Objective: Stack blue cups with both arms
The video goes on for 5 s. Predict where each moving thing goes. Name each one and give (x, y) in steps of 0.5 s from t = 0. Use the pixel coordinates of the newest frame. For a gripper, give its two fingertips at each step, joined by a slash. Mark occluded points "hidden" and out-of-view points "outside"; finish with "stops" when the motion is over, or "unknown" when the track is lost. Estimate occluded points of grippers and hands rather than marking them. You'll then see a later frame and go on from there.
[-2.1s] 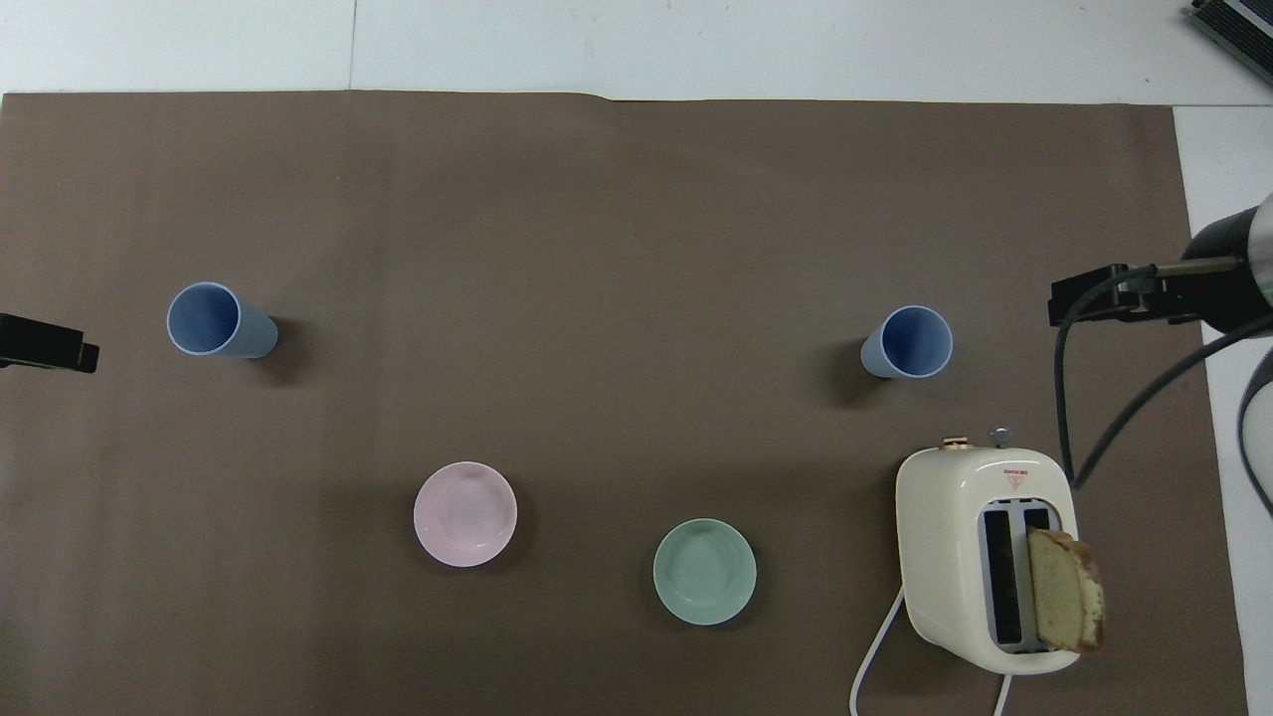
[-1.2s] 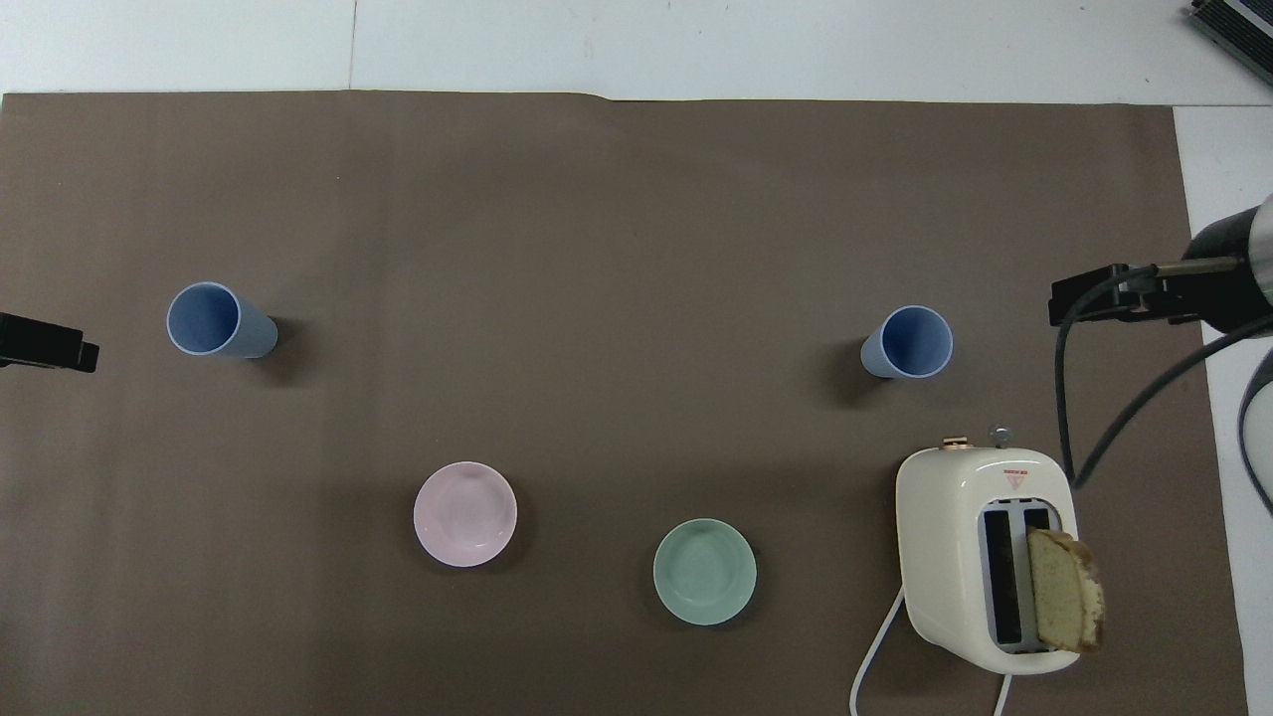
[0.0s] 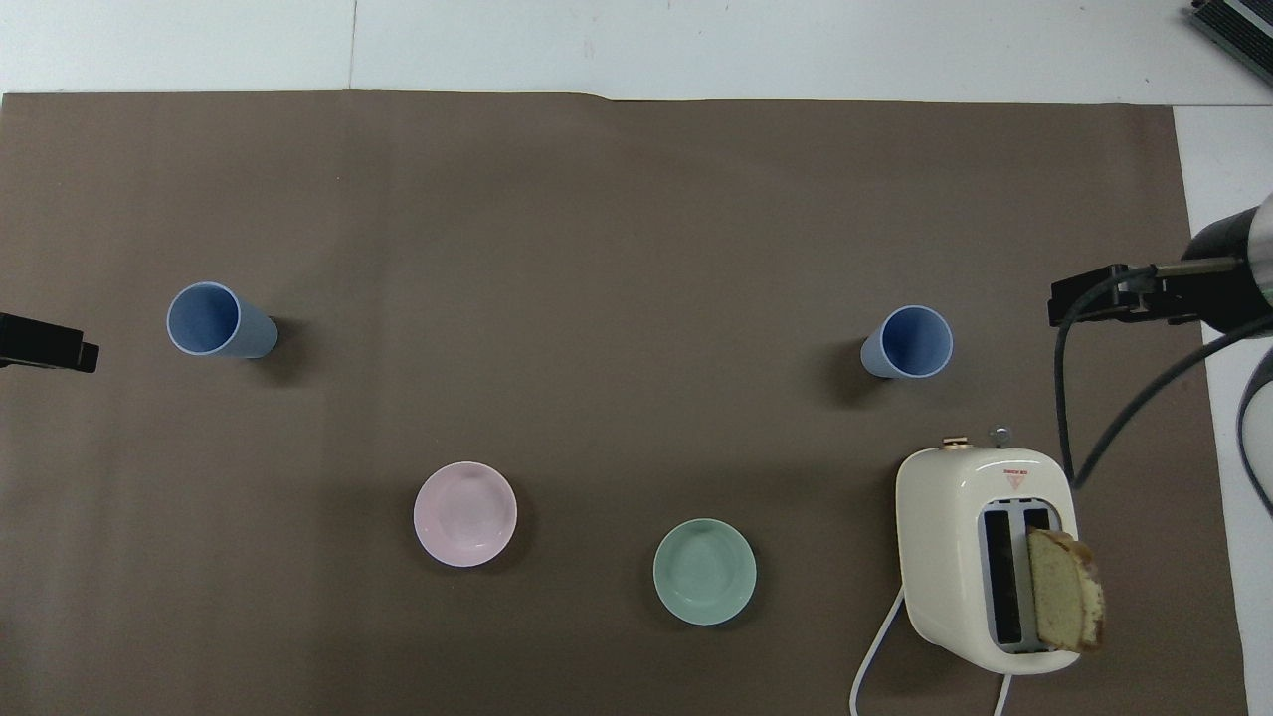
blue cup: (219, 322) (219, 322) (219, 322) (219, 322) (219, 322) (219, 322) (219, 322) (219, 322) (222, 317) (249, 301) (407, 317)
robot's left gripper: (80, 356)/outside (80, 355)/outside (81, 340)/outside (128, 319)/(26, 315) (155, 287)/(63, 287) (181, 277)/(98, 279) (199, 301)/(119, 304) (199, 307)/(135, 309) (182, 316)/(174, 316) (191, 298)/(186, 298) (376, 312)/(371, 313)

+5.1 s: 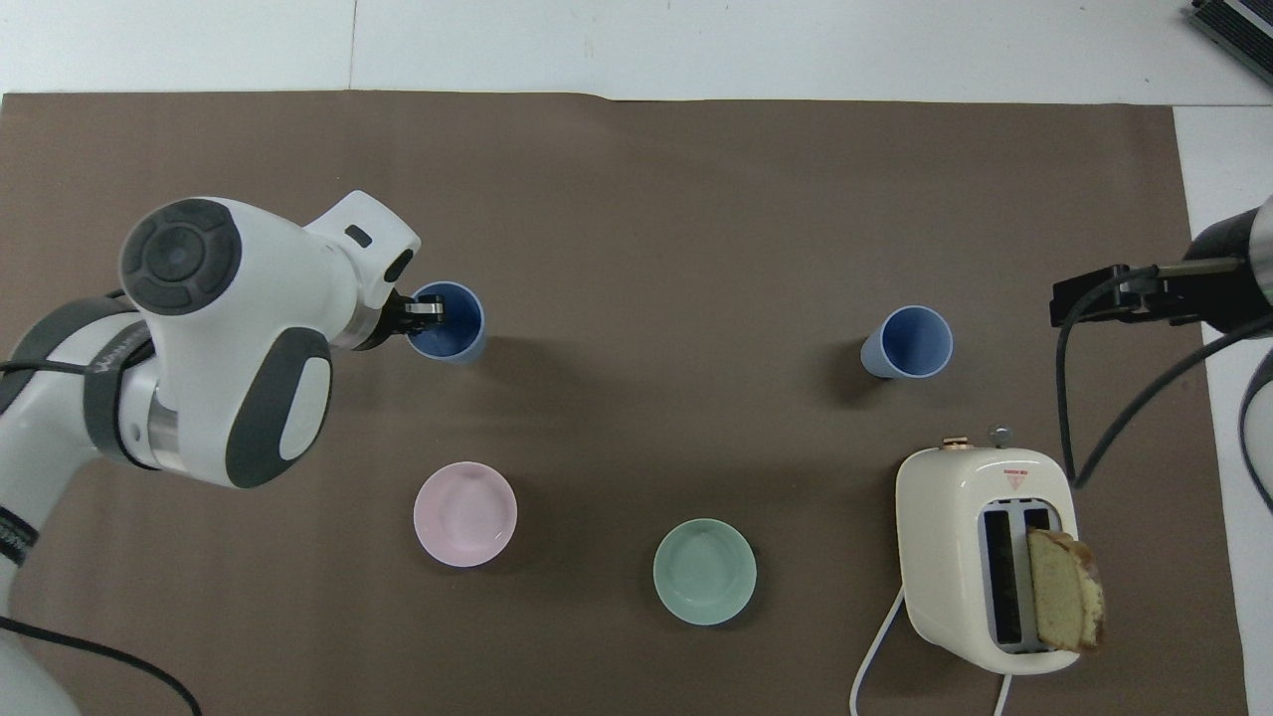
blue cup: (446, 322) (567, 356) stops
blue cup: (907, 344) (907, 344) (907, 344) (907, 344) (907, 344) (907, 342) (907, 340) (861, 300) (702, 315) (589, 342) (559, 341)
robot's left gripper: (410, 321)/(406, 321) (533, 357)/(530, 357) (560, 353)/(522, 360) (486, 322)/(403, 336) (283, 312)/(186, 317) (149, 317)/(42, 316) (127, 352)/(17, 349) (120, 357)/(8, 353) stops
robot's right gripper: (1172, 311)/(1060, 313) (1185, 311)/(1073, 312) (1145, 294)/(1041, 296) (1057, 311)/(970, 314) (1006, 322)/(929, 324) (973, 344)/(912, 346) (941, 339)/(936, 339) (899, 301)/(895, 301) (750, 321)/(746, 321) (635, 351)/(631, 350) (602, 348)/(598, 347)

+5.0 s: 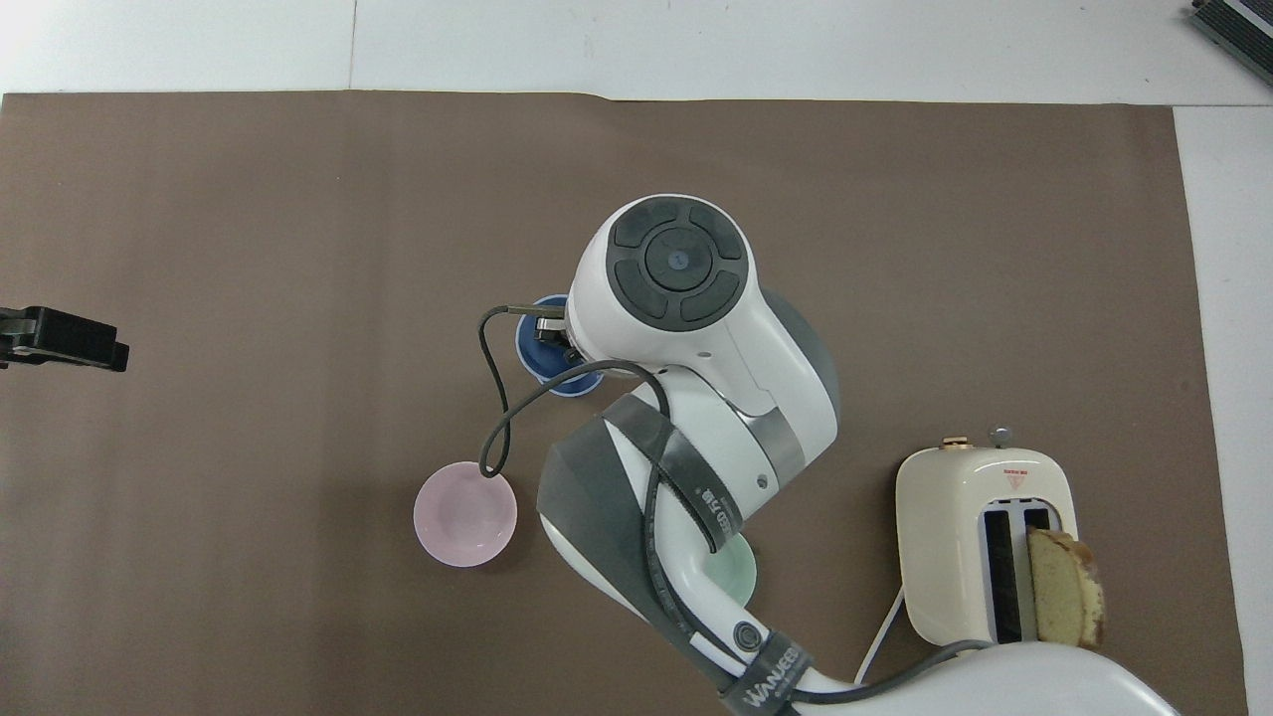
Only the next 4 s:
robot's right gripper: (603, 347)/(599, 346) (605, 355)/(601, 354) (610, 351)/(607, 350) (611, 357)/(598, 355) (648, 353)/(571, 341) (821, 284)/(730, 266) (974, 271)/(869, 257) (1134, 270)/(1018, 267) (1116, 284)/(1009, 282)

